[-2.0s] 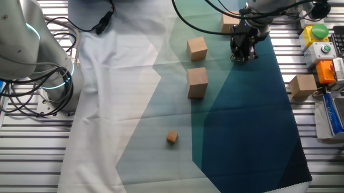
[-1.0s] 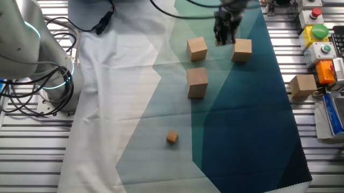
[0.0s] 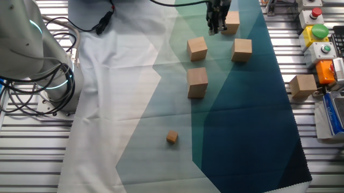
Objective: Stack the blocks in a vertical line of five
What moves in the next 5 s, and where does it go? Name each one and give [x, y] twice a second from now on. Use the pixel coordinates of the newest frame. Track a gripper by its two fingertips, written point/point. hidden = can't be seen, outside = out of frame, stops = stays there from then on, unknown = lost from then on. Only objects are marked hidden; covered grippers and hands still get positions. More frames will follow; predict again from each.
gripper: [212, 34]/[212, 34] [211, 34]/[211, 34] [210, 30]/[212, 37] [207, 26]/[212, 37] [201, 24]/[207, 42] [196, 30]/[203, 47] [195, 34]/[202, 51] [194, 36]/[201, 53] [195, 37]/[202, 54] [196, 39]/[201, 53] [198, 39]/[202, 51]

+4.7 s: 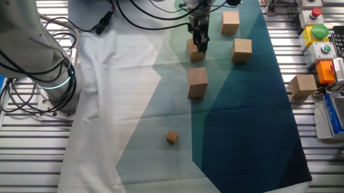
large wooden cube: [196, 49] [199, 43] [202, 38] [203, 34] [204, 34] [204, 35] [205, 35] [201, 45] [200, 54] [201, 59] [203, 65]
gripper: [196, 40]/[200, 52] [199, 35]/[203, 48] [206, 29]/[211, 43] [207, 25]/[212, 39] [206, 25]/[212, 38] [206, 25]/[211, 38] [207, 25]/[210, 39] [203, 35]/[206, 49] [203, 45]/[206, 60] [204, 50]/[207, 65] [207, 55]/[209, 71]

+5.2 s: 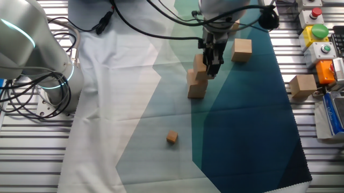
large wooden cube: [204, 66] [204, 68] [202, 70] [201, 71] [199, 71] stops
gripper: [207, 57]/[210, 73] [207, 58]/[209, 74] [203, 60]/[206, 76] [204, 61]/[206, 77] [202, 61]/[204, 77] stops

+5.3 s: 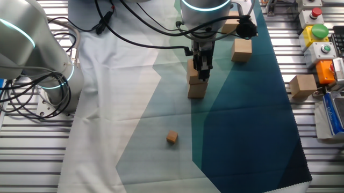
gripper: [200, 61]/[202, 77] [200, 61]/[202, 77] [200, 61]/[202, 77] [201, 61]/[204, 76] [201, 56]/[206, 78] [203, 53]/[208, 76] [221, 47]/[228, 70] [246, 31]/[254, 52] [251, 27]/[261, 46] [252, 31]/[263, 49] [253, 30]/[263, 49]

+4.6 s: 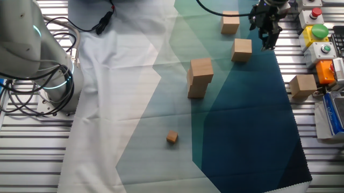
gripper: [252, 31]/[262, 49] [253, 30]/[262, 50] [254, 30]/[261, 50] [254, 30]/[261, 50] [253, 30]/[261, 50] [254, 33]/[260, 48] [252, 35]/[256, 50] [243, 38]/[246, 53] [244, 36]/[247, 51] [245, 36]/[247, 54] [243, 39]/[245, 57]

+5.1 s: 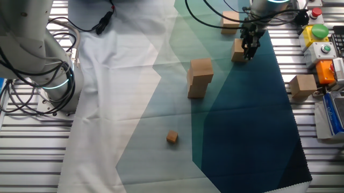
large wooden cube: [241, 50] [241, 50] [241, 47] [241, 44] [239, 42] [231, 40] [231, 39] [230, 39] [231, 38] [221, 48] [215, 50]
gripper: [242, 39]/[244, 57] [243, 41]/[244, 56] [243, 42]/[244, 55] [243, 37]/[246, 51] [239, 32]/[243, 47] [231, 29]/[235, 44] [232, 29]/[236, 44] [231, 29]/[236, 44] [231, 28]/[236, 43] [223, 37]/[228, 53] [217, 42]/[222, 58]

